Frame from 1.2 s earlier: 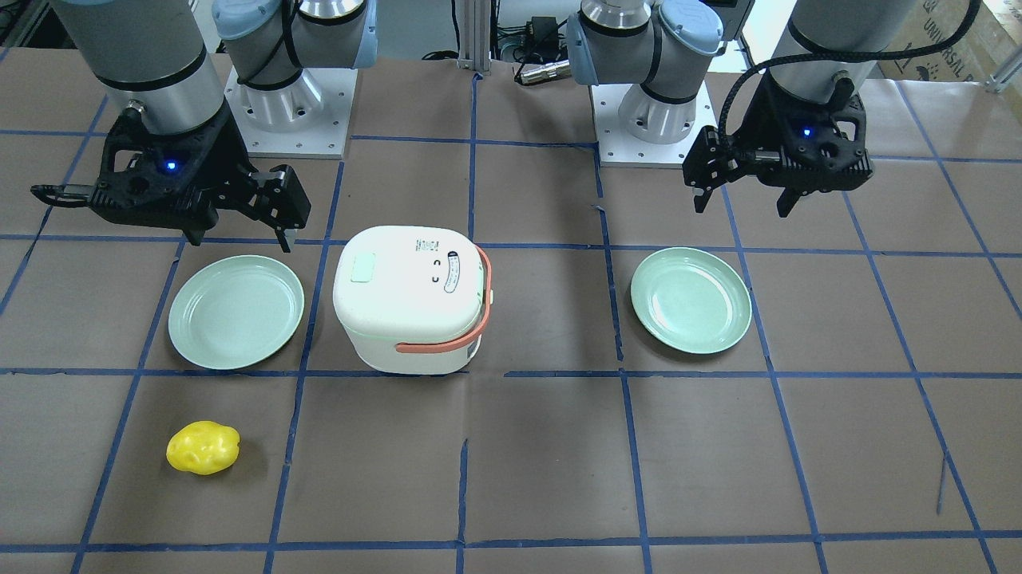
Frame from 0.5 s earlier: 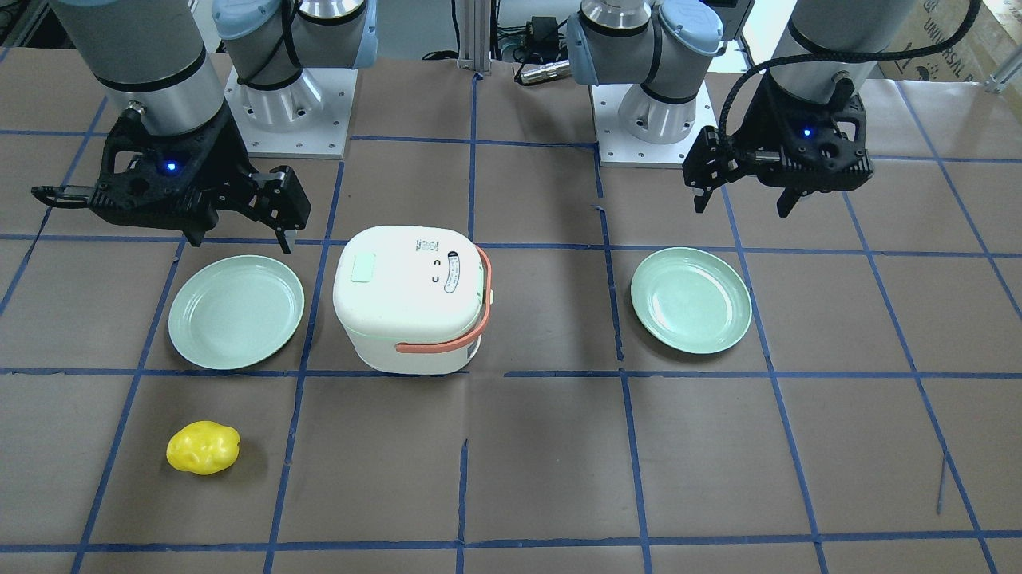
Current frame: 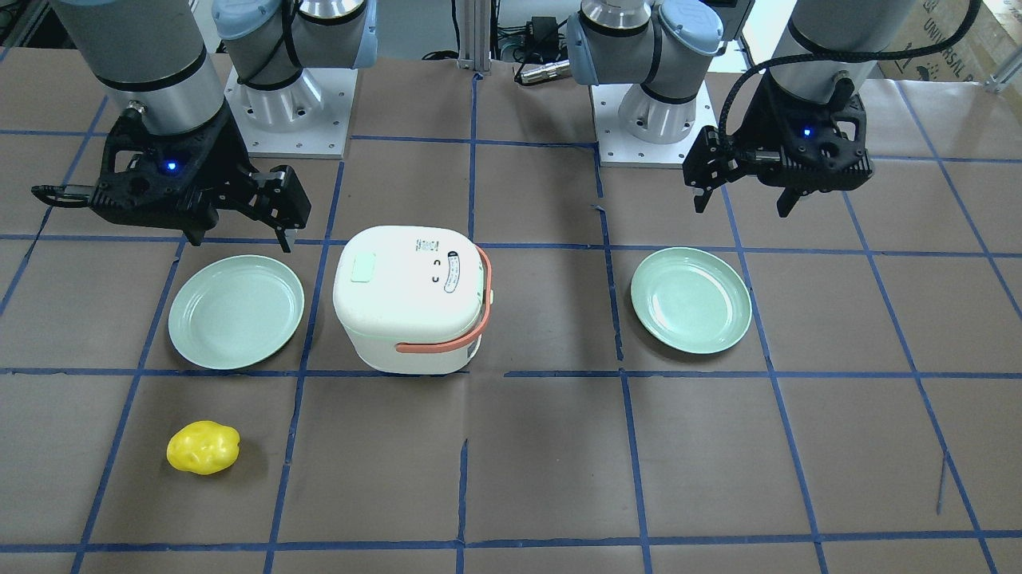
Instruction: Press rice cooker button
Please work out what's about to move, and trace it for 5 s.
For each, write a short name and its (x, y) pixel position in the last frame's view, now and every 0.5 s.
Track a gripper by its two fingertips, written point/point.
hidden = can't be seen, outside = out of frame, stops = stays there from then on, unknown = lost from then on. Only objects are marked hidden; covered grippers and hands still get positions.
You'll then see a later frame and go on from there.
robot's right gripper: (287, 246)/(202, 242) (287, 246)/(203, 242) (287, 246)/(203, 242) (305, 242)/(224, 238) (350, 238)/(301, 236) (352, 260)/(345, 260) (357, 272)/(353, 272) (360, 273)/(357, 273) (362, 271)/(358, 271) (362, 270)/(357, 270) (377, 264)/(328, 262)

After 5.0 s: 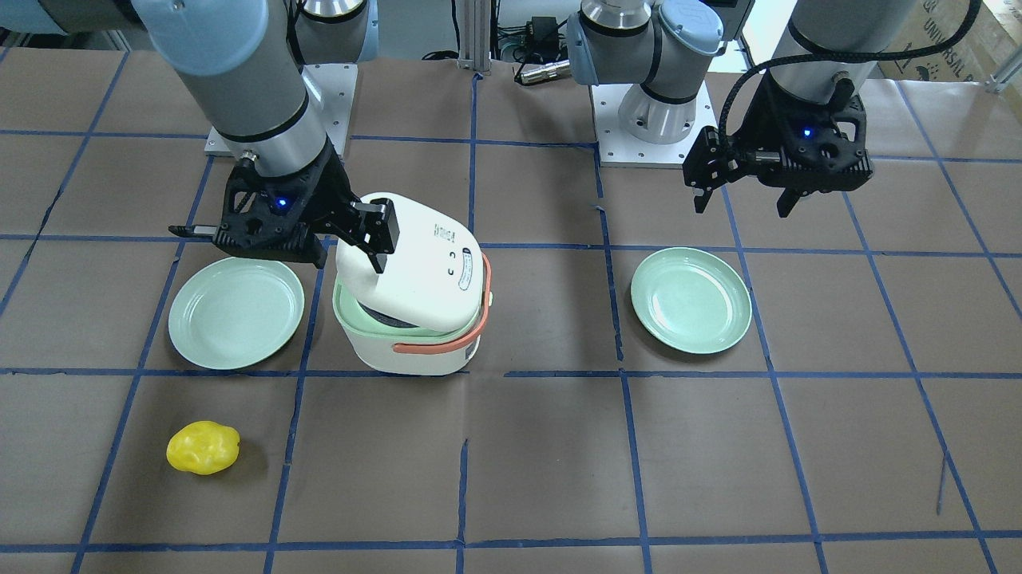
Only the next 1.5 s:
robot's right gripper: (377, 265)/(331, 263) (347, 241)/(259, 238) (314, 249)/(225, 248) (300, 251)/(211, 253)

